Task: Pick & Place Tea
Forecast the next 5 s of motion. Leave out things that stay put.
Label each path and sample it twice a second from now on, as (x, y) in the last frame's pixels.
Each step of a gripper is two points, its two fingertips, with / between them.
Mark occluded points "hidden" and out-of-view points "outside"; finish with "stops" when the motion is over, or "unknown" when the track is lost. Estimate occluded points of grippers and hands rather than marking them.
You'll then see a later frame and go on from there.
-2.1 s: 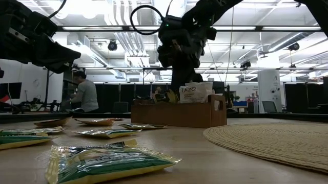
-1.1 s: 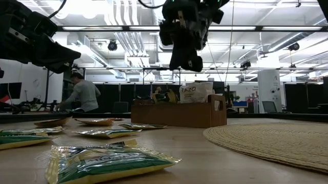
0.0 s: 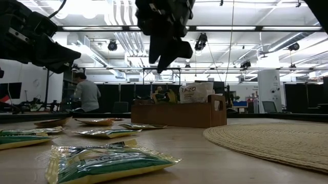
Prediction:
robot's right gripper: (152, 63)/(159, 71) (144, 83)/(150, 89) (153, 83)/(151, 87) (156, 75)/(151, 79) (155, 70)/(149, 73) (158, 91)/(155, 93) (155, 96)/(157, 100) (151, 98)/(153, 102) (150, 90)/(152, 94) (145, 78)/(138, 82) (147, 108)/(140, 107)

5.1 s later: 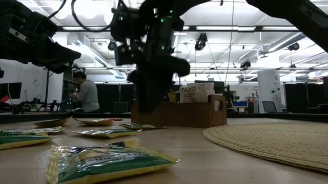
green and yellow tea packet: (143, 126) (143, 126) (143, 126) (143, 126) (143, 126) (143, 126) (143, 126) (145, 126) (141, 120) (131, 102) (142, 76)
robot's right gripper: (148, 113)/(141, 112) (146, 115)/(142, 114) (148, 91)/(153, 94) (153, 97)/(168, 100) (148, 93)/(165, 96) (151, 101)/(171, 103) (154, 117)/(171, 119) (154, 128)/(171, 130) (164, 131)/(164, 131) (143, 101)/(143, 101) (161, 71)/(161, 71)

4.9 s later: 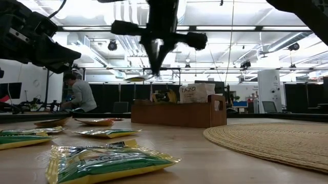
green and yellow tea packet: (139, 79) (156, 63) (166, 66) (175, 58) (191, 38) (188, 52) (184, 66) (177, 82) (178, 90) (180, 92) (183, 93)
robot's right gripper: (155, 75)/(155, 75) (168, 58)/(168, 58) (171, 60)/(171, 60) (177, 53)/(177, 53) (191, 34)/(191, 34) (206, 49)/(206, 49) (191, 62)/(191, 62) (185, 78)/(185, 78) (186, 87)/(186, 87) (188, 89)/(188, 89) (190, 90)/(190, 90)

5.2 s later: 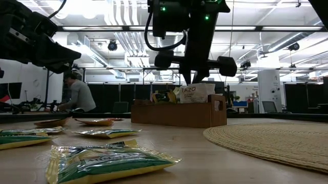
robot's right gripper: (190, 91)/(190, 91) (185, 92)/(189, 93) (196, 89)/(205, 90) (190, 78)/(197, 77) (195, 85)/(195, 85) (194, 93)/(194, 93) (184, 98)/(184, 98) (170, 91)/(170, 91) (164, 69)/(164, 69) (154, 73)/(154, 73) (152, 86)/(152, 86)

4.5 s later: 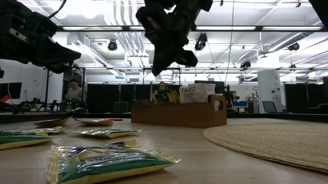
stack of green and yellow tea packets: (165, 99) (165, 99) (178, 102) (178, 102) (178, 102) (178, 102) hidden hidden (180, 101) stops
robot's right gripper: (154, 73)/(154, 73) (152, 86)/(152, 86) (177, 95)/(177, 95) (166, 84)/(166, 84) (168, 92)/(168, 92) (167, 101)/(167, 101) (166, 108)/(166, 108) (175, 112)/(175, 112) (168, 98)/(168, 98) (164, 62)/(164, 62) (174, 43)/(174, 43)

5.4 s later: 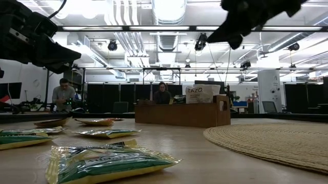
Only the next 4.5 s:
robot's left gripper: (77, 60)/(77, 60) (77, 60)/(77, 60) (77, 60)/(77, 60) (77, 60)/(77, 60) (77, 60)/(77, 60) (77, 60)/(77, 60) (77, 60)/(77, 60) (79, 53)/(79, 53) outside outside
robot's right gripper: (206, 41)/(206, 41) (231, 16)/(231, 16) (265, 15)/(265, 15) (283, 18)/(283, 18) (277, 28)/(277, 28) (272, 37)/(271, 37) stops

